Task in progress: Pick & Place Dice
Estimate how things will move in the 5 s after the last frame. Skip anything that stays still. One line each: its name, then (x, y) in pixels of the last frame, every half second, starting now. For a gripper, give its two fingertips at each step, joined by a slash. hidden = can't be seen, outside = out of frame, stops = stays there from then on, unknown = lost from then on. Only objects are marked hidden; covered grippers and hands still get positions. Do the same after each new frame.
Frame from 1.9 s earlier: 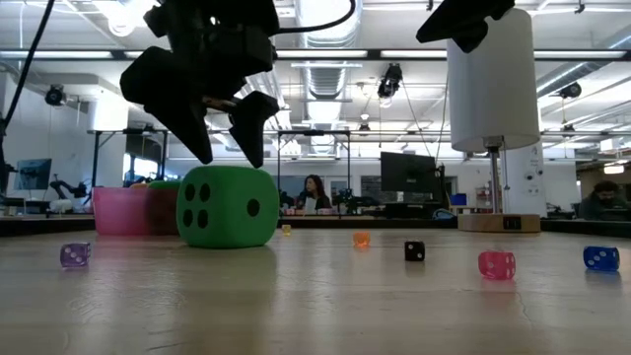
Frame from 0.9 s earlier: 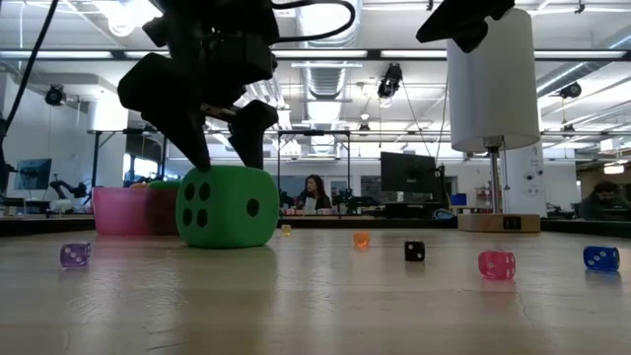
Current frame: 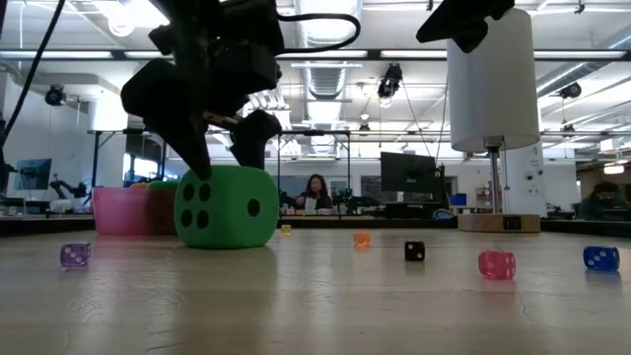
large green foam die: (226, 207) (220, 207) (218, 207) (218, 207) (225, 177) (232, 139) (224, 126) (219, 149) (213, 171) (212, 176) (211, 177)
robot's left gripper: (250, 195)/(194, 186) (242, 201)/(188, 188) (241, 201)/(189, 188) (244, 193)/(198, 180) (249, 167)/(208, 148) (252, 134)/(227, 112) (238, 121)/(223, 108) (225, 141)/(225, 137) (220, 166)/(220, 161) (219, 170)/(218, 165) (217, 171)/(218, 166)

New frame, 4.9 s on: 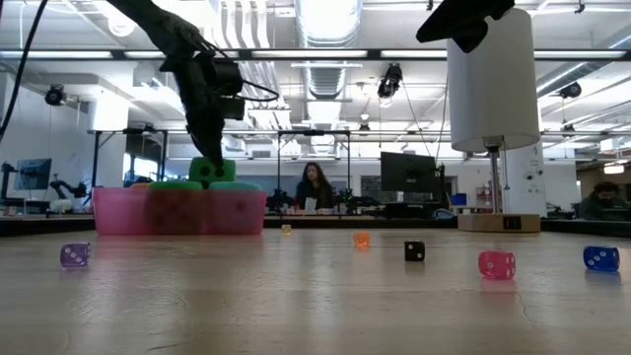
robot's right gripper: (419, 37)/(418, 39) (419, 37)/(418, 39) (419, 37)/(418, 39) (419, 37)/(418, 39) (405, 24)/(404, 26) (336, 57)/(337, 58) (278, 102)/(279, 103) (229, 123)/(230, 123) (225, 134)/(226, 135) (223, 135)/(224, 135) (231, 154)/(232, 155)

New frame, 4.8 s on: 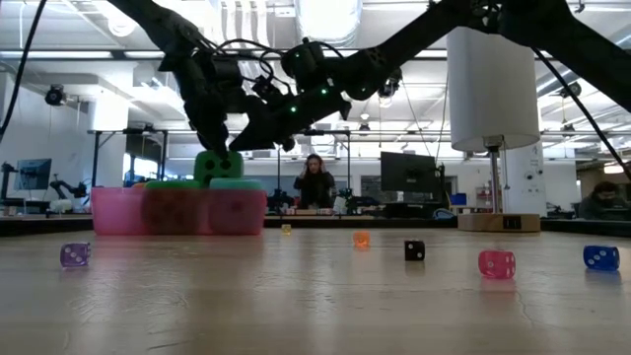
large green foam die: (218, 171) (210, 191) (205, 204) stops
robot's left gripper: (226, 166)/(223, 157) (226, 166)/(223, 156) (220, 138)/(215, 129) (193, 129)/(183, 115) (190, 116)/(177, 95) (192, 110)/(181, 87) (192, 107)/(179, 82) stops
robot's right gripper: (229, 148)/(230, 149) (227, 142)/(228, 142) (256, 112)/(257, 113) (327, 74)/(327, 75) (375, 57)/(374, 59) (368, 73)/(367, 76) (368, 100)/(362, 110) (361, 184)/(353, 188) (357, 215)/(350, 216) (363, 219)/(355, 220) (362, 228)/(353, 228)

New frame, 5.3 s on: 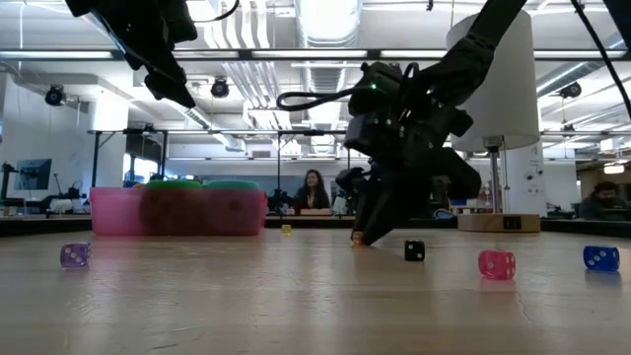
small orange die: (361, 240) (360, 239) (355, 237) (336, 217) (305, 171) (273, 135) (249, 158) (248, 171) (259, 180) (262, 185) (262, 185)
robot's right gripper: (366, 247)/(358, 246) (364, 247)/(357, 246) (360, 246)/(356, 246) (341, 229)/(338, 229) (303, 179)/(301, 179) (273, 128)/(273, 129) (244, 158)/(246, 160) (237, 168)/(241, 171) (253, 179)/(262, 184) stops

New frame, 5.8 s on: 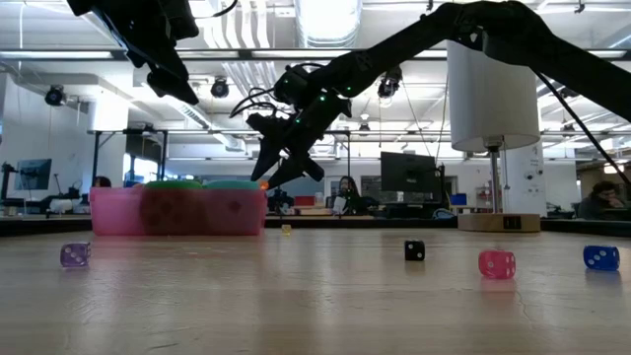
robot's left gripper: (195, 104)/(184, 78) (195, 104)/(184, 78) (195, 104)/(184, 78) (195, 104)/(184, 78) (196, 104)/(185, 77) (196, 103)/(186, 77) (192, 106)/(181, 79) (179, 112)/(160, 86) (176, 101)/(138, 76) (156, 80)/(99, 40) (137, 81)/(94, 43)
robot's right gripper: (251, 179)/(263, 187) (248, 174)/(258, 183) (255, 158)/(263, 165) (260, 171)/(269, 179) (255, 176)/(265, 183) (256, 165)/(264, 172) (279, 124)/(286, 129) (300, 83)/(306, 90) (315, 9)/(322, 22) outside outside

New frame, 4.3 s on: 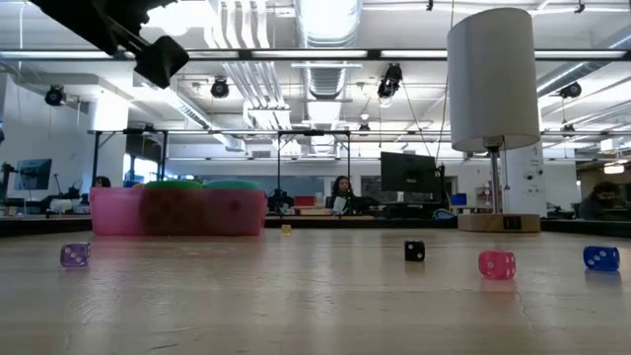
small purple die: (75, 254) (75, 254) (75, 254) (75, 254) (75, 254) (75, 254) (75, 254) (77, 253) (81, 251) (135, 171) (157, 132)
robot's left gripper: (164, 87)/(112, 53) (139, 69)/(82, 21) (124, 115)/(91, 87) (92, 163)/(64, 145) (100, 209)/(67, 197) (90, 247)/(78, 241) (80, 263)/(70, 265) (77, 264)/(67, 266) (76, 265)/(72, 265) (143, 161)/(144, 156) (160, 128)/(166, 126)

